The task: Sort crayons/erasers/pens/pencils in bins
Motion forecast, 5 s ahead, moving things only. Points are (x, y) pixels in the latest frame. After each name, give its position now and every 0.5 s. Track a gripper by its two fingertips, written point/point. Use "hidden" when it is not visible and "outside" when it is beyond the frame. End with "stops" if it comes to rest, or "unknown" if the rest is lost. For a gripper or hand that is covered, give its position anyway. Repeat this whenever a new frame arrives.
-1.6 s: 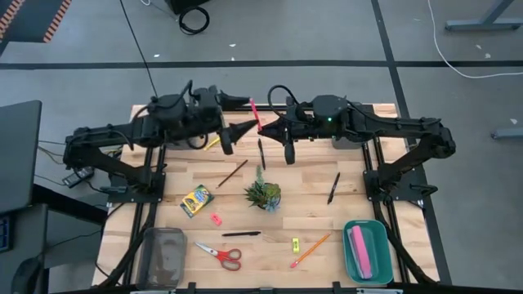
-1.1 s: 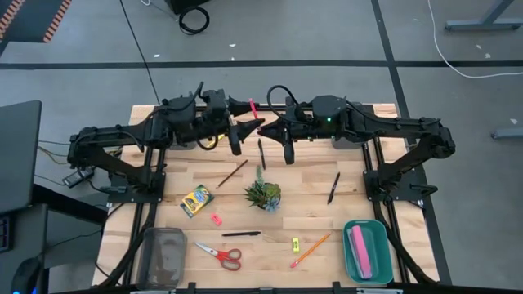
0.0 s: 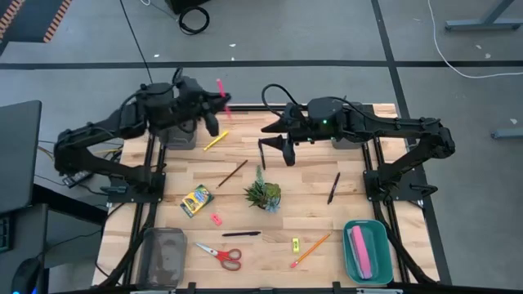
pink pen: (224, 99) (203, 109) (182, 119) (179, 124) (182, 128) (188, 129) stops
robot's left gripper: (227, 95)/(228, 96) (181, 104)/(182, 105) (179, 113)/(181, 113) (183, 117)/(184, 118) (182, 119)/(185, 120) (181, 118)/(189, 122) (211, 129)/(217, 134) (218, 164)/(224, 169) (221, 178)/(228, 185) (221, 179)/(228, 186) (225, 180)/(228, 185)
robot's right gripper: (260, 141)/(261, 131) (260, 141)/(262, 132) (260, 141)/(262, 133) (260, 141)/(263, 133) (260, 141)/(263, 133) (260, 140)/(263, 133) (261, 139)/(263, 131) (267, 135)/(270, 126) stops

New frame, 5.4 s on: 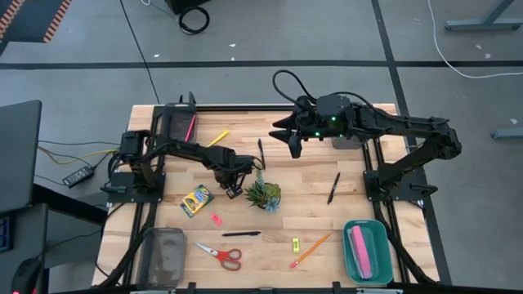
robot's left gripper: (226, 183)/(227, 185) (228, 179)/(228, 179) (228, 173)/(228, 173) (218, 174)/(220, 179) (214, 179)/(218, 185) (216, 181)/(219, 186) (217, 181)/(219, 185) (218, 182)/(220, 185) (220, 182)/(220, 184) (221, 181)/(221, 181) (227, 179)/(227, 179)
robot's right gripper: (269, 133)/(273, 125) (269, 134)/(273, 125) (271, 135)/(274, 127) (271, 136)/(274, 127) (271, 136)/(275, 128) (271, 136)/(275, 128) (271, 136)/(275, 128) (271, 135)/(275, 127) (271, 136)/(275, 127) (271, 136)/(275, 127) (284, 139)/(287, 130)

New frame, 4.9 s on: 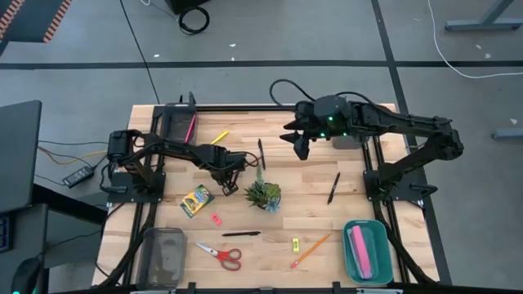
brown pencil: (234, 170) (242, 148) (208, 117) (188, 113) (185, 116) (183, 119) hidden hidden hidden hidden (184, 127)
robot's left gripper: (225, 179)/(225, 179) (226, 163)/(226, 163) (196, 137)/(196, 137) (176, 134)/(176, 134) (174, 136)/(174, 136) (173, 138)/(173, 138) (170, 138)/(176, 139) (177, 138)/(186, 140) (215, 158)/(219, 163) (228, 176)/(228, 182) (227, 193)/(225, 200)
robot's right gripper: (280, 137)/(284, 128) (287, 137)/(291, 128) (287, 137)/(291, 129) (287, 138)/(291, 129) (287, 136)/(291, 127) (287, 136)/(291, 127) (287, 136)/(291, 127) (287, 136)/(291, 127) (295, 142)/(300, 136) (293, 192)/(297, 185) (293, 201)/(299, 195)

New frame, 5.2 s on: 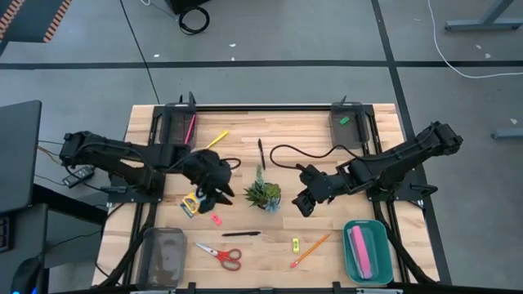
yellow crayon box: (197, 200) (197, 200) (197, 200) (197, 200) (197, 200) (197, 200) (197, 200) (198, 201) (204, 199) (219, 189) (233, 178)
robot's left gripper: (235, 196)/(233, 204) (237, 198)/(238, 204) (193, 186)/(200, 193) (191, 178)/(198, 186) (189, 187)/(195, 194) (188, 188)/(195, 195) (192, 188)/(197, 194) (193, 190)/(198, 195) (199, 194)/(200, 196) (208, 192)/(208, 192) (232, 166)/(232, 166)
robot's right gripper: (293, 202)/(298, 196) (306, 176)/(310, 169) (311, 173)/(314, 165) (309, 170)/(313, 163) (309, 170)/(313, 163) (309, 170)/(313, 163) (309, 170)/(313, 163) (309, 170)/(313, 163) (309, 168)/(313, 161) (308, 163)/(313, 157) (296, 160)/(301, 155)

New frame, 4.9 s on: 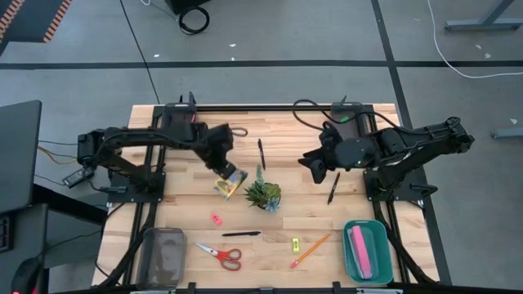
yellow crayon box: (230, 181) (244, 167) (257, 152) (266, 143) (270, 142) (270, 142) (276, 140) (320, 180) (353, 213) (368, 245) hidden
robot's left gripper: (228, 173)/(228, 173) (246, 144)/(246, 144) (254, 138)/(255, 138) (260, 135)/(260, 135) (262, 137)/(262, 137) (262, 136)/(263, 136) (258, 128)/(260, 129) (243, 109)/(245, 109) (242, 111)/(244, 112) (242, 113)/(244, 114) (243, 120)/(245, 121)
robot's right gripper: (298, 161)/(303, 156) (283, 162)/(292, 157) (269, 147)/(280, 145) (267, 141)/(278, 139) (269, 138)/(277, 137) (271, 137)/(274, 136) (277, 134)/(280, 134) (317, 173)/(320, 173) (356, 209)/(361, 207) (363, 240)/(368, 239) (358, 251)/(364, 249)

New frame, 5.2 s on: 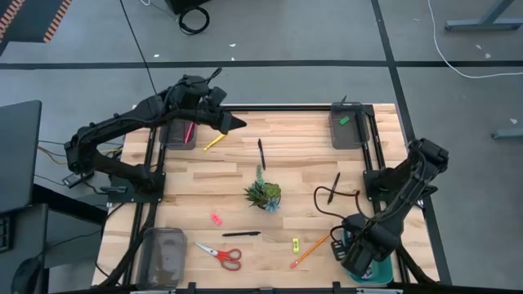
pink stapler: (360, 252) (360, 252) (366, 251) stops
robot's left gripper: (244, 124)/(246, 125) (246, 130)/(248, 131) (246, 130)/(248, 131) (246, 130)/(248, 131) (246, 130)/(248, 131) (228, 159)/(229, 162) (202, 208)/(201, 214) (217, 238)/(214, 248) (222, 251)/(220, 263) (231, 256)/(227, 266) (233, 253)/(231, 263)
robot's right gripper: (356, 251)/(362, 250) (353, 254)/(358, 253) (360, 253)/(366, 252) (354, 254)/(363, 252) (349, 250)/(360, 247) (318, 210)/(323, 202) (300, 204)/(303, 195) (306, 216)/(308, 205) (317, 232)/(319, 220) stops

